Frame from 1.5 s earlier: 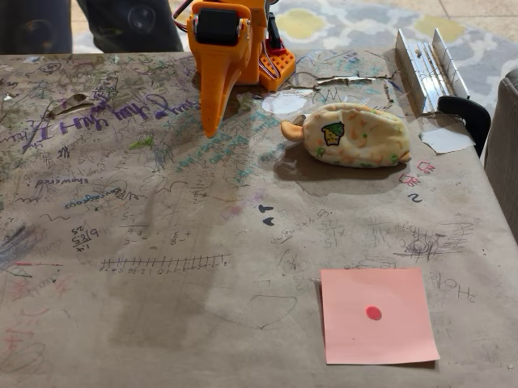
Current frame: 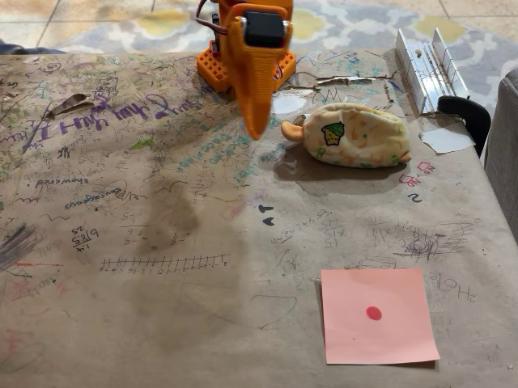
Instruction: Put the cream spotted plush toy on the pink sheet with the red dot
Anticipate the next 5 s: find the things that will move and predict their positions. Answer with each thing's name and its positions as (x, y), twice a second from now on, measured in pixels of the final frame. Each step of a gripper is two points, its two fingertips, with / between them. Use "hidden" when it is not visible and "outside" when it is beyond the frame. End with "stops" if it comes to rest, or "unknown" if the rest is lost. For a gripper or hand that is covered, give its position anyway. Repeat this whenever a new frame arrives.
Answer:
cream spotted plush toy: (353, 135) (353, 135) (356, 140) (356, 146) (343, 88) (333, 2) hidden hidden hidden (368, 373) (368, 373)
orange robot gripper: (256, 136)/(257, 140) (305, 121)/(328, 117) (307, 127)/(345, 119) (318, 127)/(350, 123) (320, 102)/(354, 103) outside outside outside outside outside outside

